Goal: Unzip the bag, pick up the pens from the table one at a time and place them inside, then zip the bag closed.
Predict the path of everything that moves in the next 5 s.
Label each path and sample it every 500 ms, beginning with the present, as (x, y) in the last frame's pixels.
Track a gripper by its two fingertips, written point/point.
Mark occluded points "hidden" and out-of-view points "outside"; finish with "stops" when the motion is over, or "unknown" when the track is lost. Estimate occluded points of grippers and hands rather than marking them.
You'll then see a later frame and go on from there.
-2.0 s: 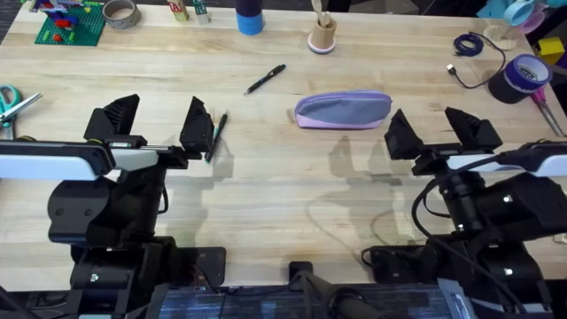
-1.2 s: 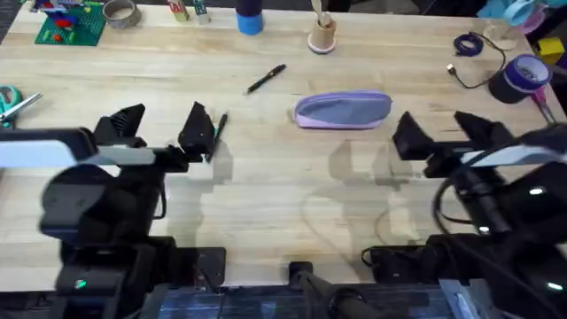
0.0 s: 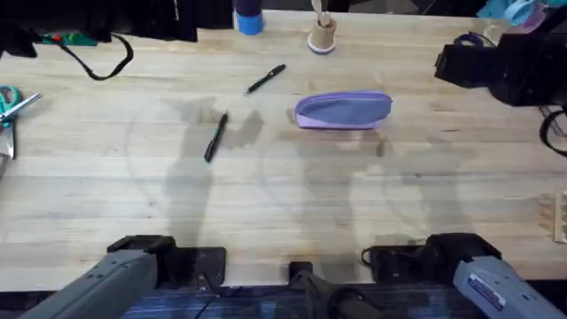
robot's left gripper: (174, 7)/(226, 11) outside/(268, 38) outside/(273, 49) outside/(272, 47) (264, 14)/(281, 61) (293, 53)/(302, 90) (303, 68)/(308, 100) (317, 80)/(320, 112) (319, 88)/(322, 116) (319, 101)/(319, 101) (319, 101)/(319, 101)

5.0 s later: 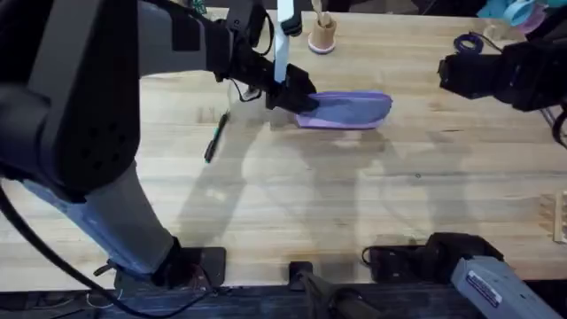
robot's right gripper: (446, 62)/(507, 51) (511, 45)/(556, 42) (511, 53)/(559, 36) (490, 89)/(528, 59) (461, 116)/(476, 82) (460, 116)/(476, 82) (447, 111)/(460, 74) (423, 113)/(431, 79) (383, 127)/(380, 96) (383, 118)/(382, 105) (382, 111)/(382, 110)

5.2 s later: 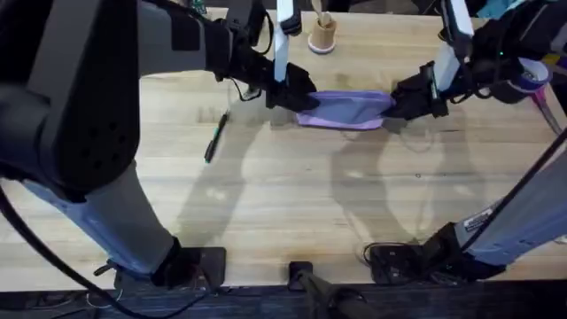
purple and gray zippered pencil bag: (345, 110) (351, 107) (357, 104) (361, 101) (362, 98) (365, 95) (366, 94) (367, 93) (368, 93) (365, 95) (357, 102)
robot's right gripper: (384, 111)/(384, 111) (392, 107)/(392, 107) (400, 101)/(400, 101) (405, 93)/(405, 93) (407, 90)/(407, 90) (410, 82)/(410, 82) (414, 79)/(414, 79) (420, 73)/(420, 73) (421, 73)/(421, 72) (411, 86)/(408, 72) (411, 94)/(405, 59)

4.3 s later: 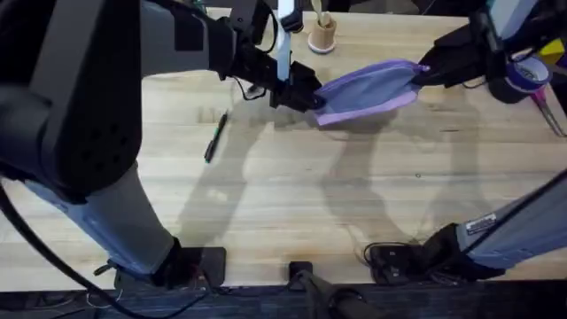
purple and gray zippered pencil bag: (369, 92) (360, 99) (352, 106) (347, 110) stops
robot's right gripper: (414, 77)/(414, 77) (410, 93)/(405, 58) (416, 98)/(408, 65) (457, 102)/(457, 70) (476, 106)/(479, 71) (476, 108)/(478, 69) (469, 106)/(469, 67) (448, 112)/(441, 77) (428, 117)/(418, 86) (408, 124)/(395, 96) (400, 125)/(388, 98)

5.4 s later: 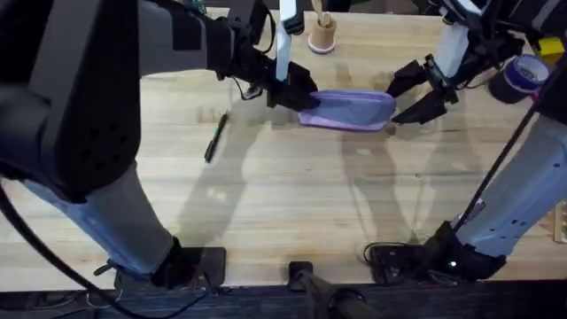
robot's right gripper: (393, 119)/(386, 102) (395, 116)/(390, 105) (393, 110)/(393, 110) (401, 103)/(401, 103) (402, 94)/(402, 94) (397, 84)/(397, 84) (387, 77)/(387, 77) (402, 83)/(400, 77) (444, 96)/(441, 70) stops

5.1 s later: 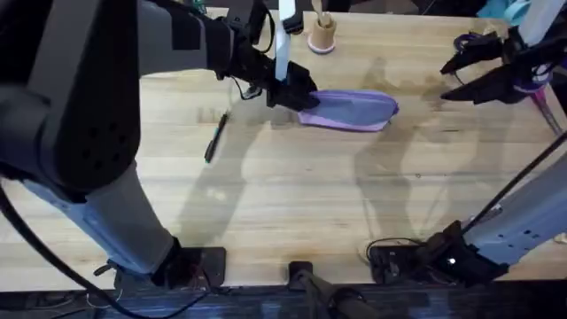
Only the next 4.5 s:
robot's right gripper: (445, 94)/(443, 72) (442, 95)/(440, 73) (427, 114)/(420, 92) (397, 130)/(388, 105) (394, 123)/(391, 114) (393, 121)/(393, 121) (401, 104)/(401, 104) (395, 101)/(395, 101) (373, 93)/(373, 93) (386, 72)/(385, 72)

